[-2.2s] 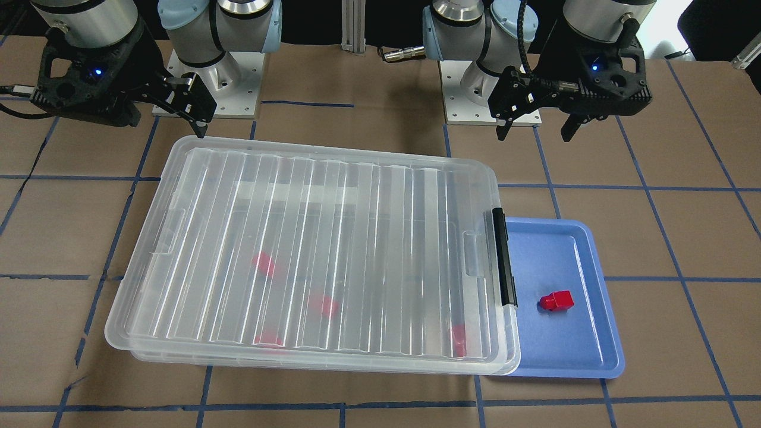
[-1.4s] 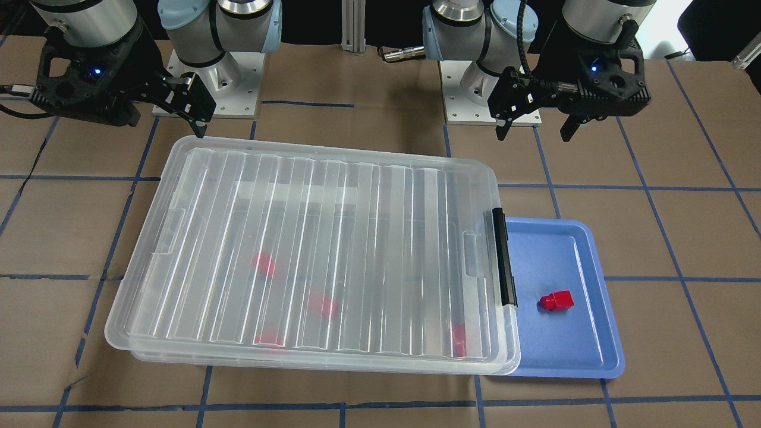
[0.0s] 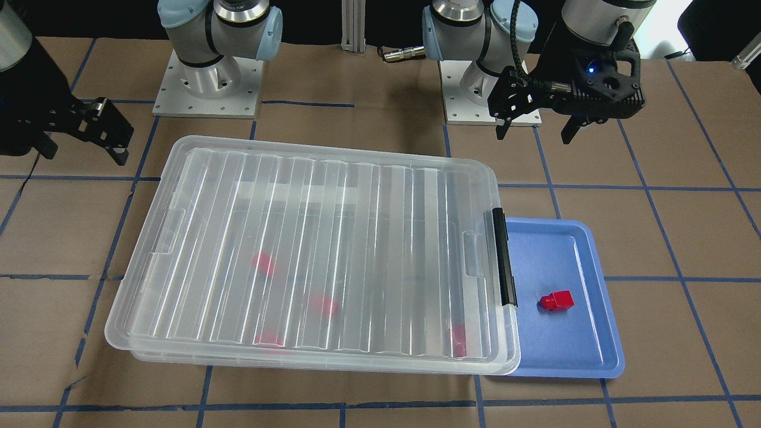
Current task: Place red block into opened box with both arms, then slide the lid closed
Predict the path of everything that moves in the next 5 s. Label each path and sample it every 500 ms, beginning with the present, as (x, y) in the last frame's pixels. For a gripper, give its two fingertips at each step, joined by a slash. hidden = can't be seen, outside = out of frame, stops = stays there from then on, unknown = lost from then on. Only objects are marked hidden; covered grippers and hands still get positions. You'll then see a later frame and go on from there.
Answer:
clear ribbed plastic lid: (320, 252) (320, 252) (320, 252) (320, 252) (320, 252) (315, 252) (299, 251) (282, 251) (258, 250) (236, 249) (217, 248)
robot's left gripper: (561, 140)/(501, 135) (561, 152)/(502, 132) (555, 170)/(510, 133) (554, 197)/(522, 154) (574, 226)/(553, 181) (580, 269)/(564, 224) (585, 295)/(573, 251) (579, 313)/(569, 270) (569, 319)/(559, 277) (563, 320)/(555, 282) (561, 315)/(556, 297)
robot's right gripper: (125, 159)/(59, 152) (112, 187)/(51, 181) (140, 210)/(85, 205) (153, 213)/(101, 208) (165, 211)/(115, 209) (162, 213)/(111, 212) (148, 213)/(96, 210) (127, 211)/(74, 208) (100, 208)/(45, 205) (82, 208)/(25, 203) (65, 205)/(8, 198)

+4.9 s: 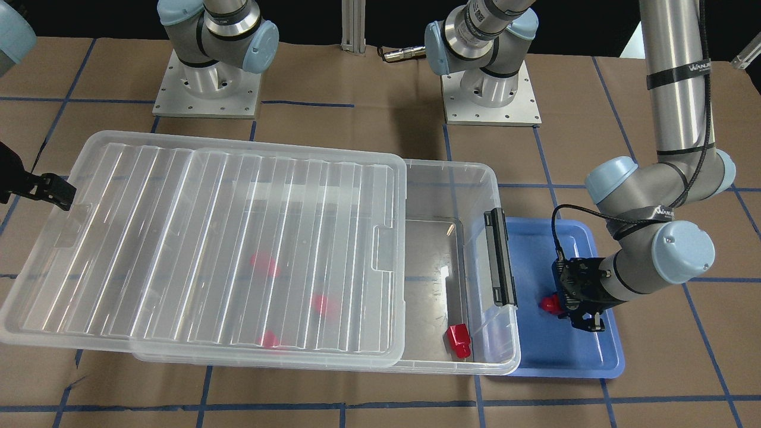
red block: (555, 304) (552, 276) (549, 247) (532, 228) (483, 233) (433, 237) (427, 247) (425, 257) (422, 267) stops
clear ribbed plastic lid: (220, 248) (205, 247) (189, 246) (177, 245) (174, 244) stops
robot's left gripper: (561, 317)/(555, 293) (571, 307)/(566, 291) (575, 263)/(570, 246) (530, 232)/(524, 215) (460, 225)/(456, 208) (437, 245)/(434, 228) (429, 262)/(427, 247) (426, 274)/(424, 259) (427, 284)/(423, 248) (438, 256)/(433, 212) (462, 203)/(453, 153)
robot's right gripper: (66, 205)/(10, 198) (57, 204)/outside (38, 201)/outside (15, 195)/outside (7, 188)/outside (38, 174)/outside (101, 161)/(40, 145) (165, 153)/(104, 139) (191, 149)/(130, 138) (200, 148)/(139, 139) (196, 151)/(135, 142)

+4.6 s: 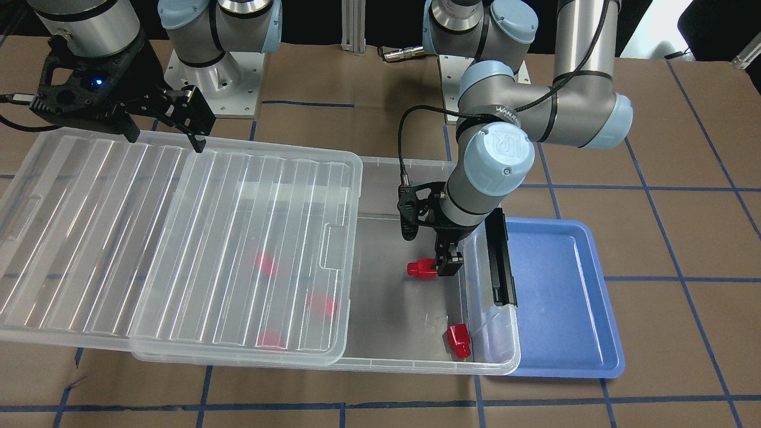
clear ribbed plastic lid: (170, 244) (170, 244) (170, 244) (170, 244) (170, 244) (170, 244) (170, 244) (173, 244) (188, 244) (203, 244) (216, 246)
robot's left gripper: (442, 249)/(436, 204) (465, 196)/(453, 146) (511, 165)/(470, 126) (534, 157)/(475, 143) (522, 150)/(464, 142) stops
robot's right gripper: (200, 149)/(139, 139) (194, 152)/(133, 142) (139, 156)/(76, 146) (36, 157)/outside outside outside outside (3, 194)/outside (22, 193)/outside (45, 186)/outside (56, 190)/(10, 183)

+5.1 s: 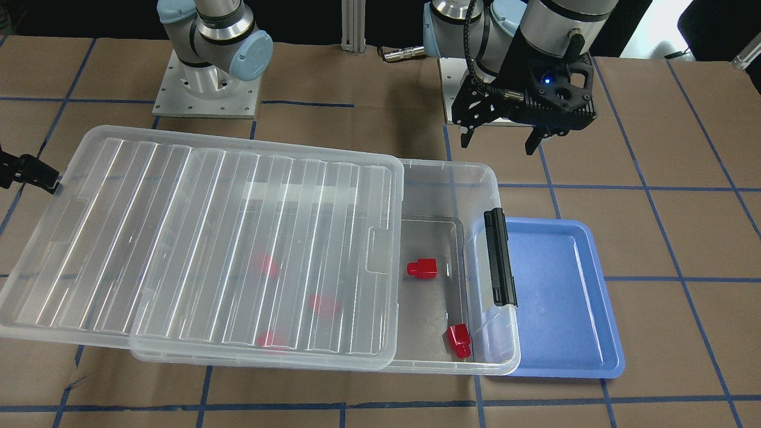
clear ribbed plastic lid: (218, 246) (232, 248) (247, 250) (260, 251) (271, 252) (282, 252) (293, 253) (304, 253) (311, 254) (318, 254) (321, 254)
robot's right gripper: (58, 190)/(11, 184) (71, 194)/(24, 189) (82, 197)/(35, 191) (96, 199)/(49, 193) (106, 200)/(58, 194) (118, 201)/(69, 196) (125, 201)/(77, 197) (136, 201)/(88, 197) (149, 202)/(102, 199) (142, 203)/(92, 200) (139, 185)/(83, 179)

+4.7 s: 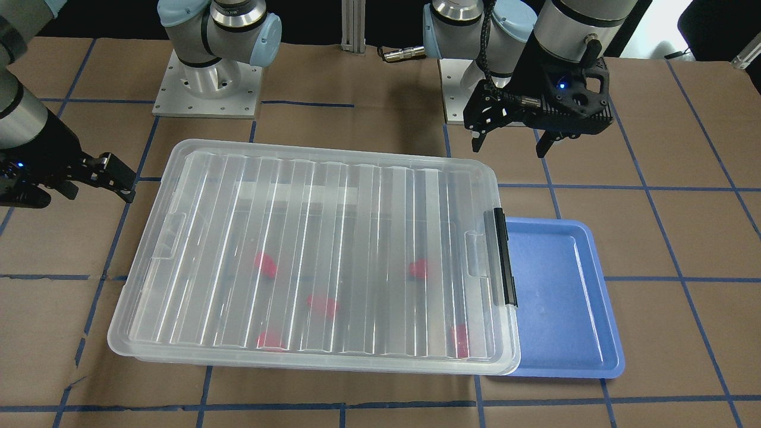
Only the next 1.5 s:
robot's right gripper: (132, 197)/(79, 193) (168, 178)/(110, 170) (201, 165)/(140, 156) (200, 163)/(138, 154)

